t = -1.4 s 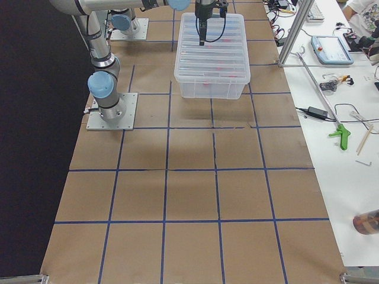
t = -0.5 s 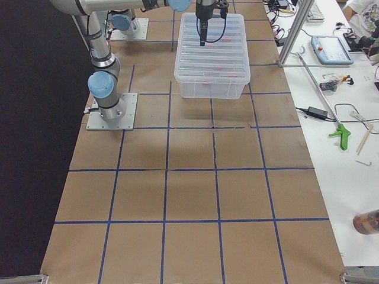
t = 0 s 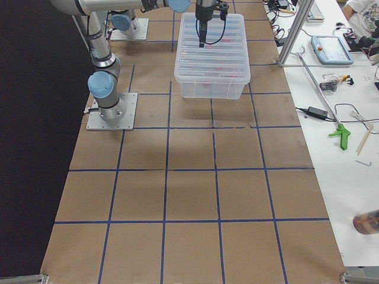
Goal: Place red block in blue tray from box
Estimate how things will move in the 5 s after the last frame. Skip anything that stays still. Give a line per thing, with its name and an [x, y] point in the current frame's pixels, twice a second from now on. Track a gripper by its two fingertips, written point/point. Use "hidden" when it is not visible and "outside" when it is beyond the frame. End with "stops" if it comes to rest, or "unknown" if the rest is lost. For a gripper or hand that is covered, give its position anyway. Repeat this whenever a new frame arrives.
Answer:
clear plastic box lid: [212, 47] [212, 47] [212, 47] [212, 47] [212, 47] [212, 47] [212, 47] [212, 48] [213, 51] [214, 55] [214, 60]
robot's right gripper: [202, 35]/[201, 47] [203, 36]/[203, 48] [205, 46]/[205, 59] [203, 66]/[201, 80] [201, 74]/[200, 87] [204, 74]/[204, 87] [207, 76]/[208, 89] [206, 79]/[209, 91] [208, 83]/[212, 95] [210, 89]/[213, 102] [210, 96]/[213, 109]

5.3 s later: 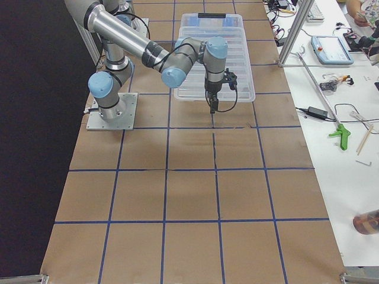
clear plastic box lid: [214, 63] [214, 68] [214, 72] [214, 76] stops
robot's left gripper: outside outside outside outside outside/[203, 0] outside/[203, 2] [216, 5]/[202, 6] [215, 15]/[202, 15] [216, 22]/[203, 22] [215, 31]/[202, 32] [213, 37]/[200, 37]
robot's right gripper: [209, 100]/[212, 113] [209, 107]/[212, 120] [208, 112]/[210, 126] [209, 113]/[211, 127] [215, 95]/[216, 109] [216, 58]/[217, 71] [209, 31]/[209, 42] [205, 28]/[206, 39] [205, 32]/[205, 44] stops

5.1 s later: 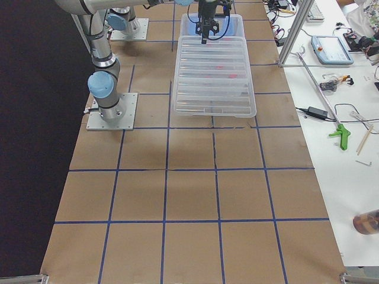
robot's left gripper: [213, 38]/[200, 38] [213, 41]/[200, 41] [212, 46]/[201, 46] [209, 45]/[204, 46] [209, 33]/[204, 34] [207, 16]/[202, 17] [209, 1]/[204, 2] [212, 2]/[207, 3] [215, 9]/[211, 10] [219, 18]/[214, 19] [219, 22]/[214, 22]
robot's right gripper: [203, 32]/[204, 44] [203, 33]/[203, 44] [203, 33]/[204, 44] [204, 33]/[204, 44] [207, 37]/[207, 49] [210, 49]/[210, 62] [214, 73]/[215, 88] [215, 103]/[216, 119] [209, 120]/[209, 136] [205, 122]/[204, 138] [203, 120]/[203, 136]

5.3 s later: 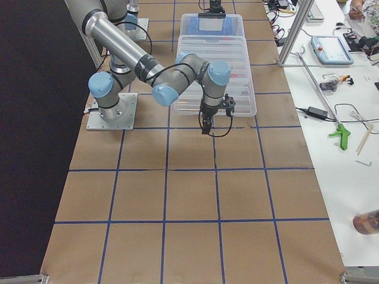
clear plastic box lid: [214, 75] [213, 71] [213, 66] [213, 63] [213, 59] [213, 56] [213, 52] [213, 49] stops
robot's left gripper: [217, 23]/[212, 24] [214, 26]/[208, 26] [216, 24]/[206, 25] [213, 16]/[203, 16] [211, 3]/[200, 4] outside outside outside outside stops
robot's right gripper: [204, 117]/[204, 133] [203, 113]/[203, 129] [202, 106]/[202, 121] [202, 102]/[202, 117] [203, 97]/[204, 111] [204, 93]/[205, 107] [204, 88]/[205, 102] [205, 84]/[206, 98] [206, 81]/[208, 95] [211, 70]/[213, 83] [209, 47]/[210, 59]

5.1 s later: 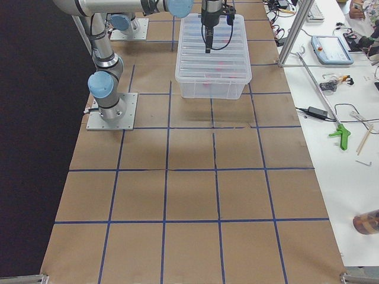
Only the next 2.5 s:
robot's right gripper: [208, 41]/[208, 53] [202, 32]/[202, 44] stops

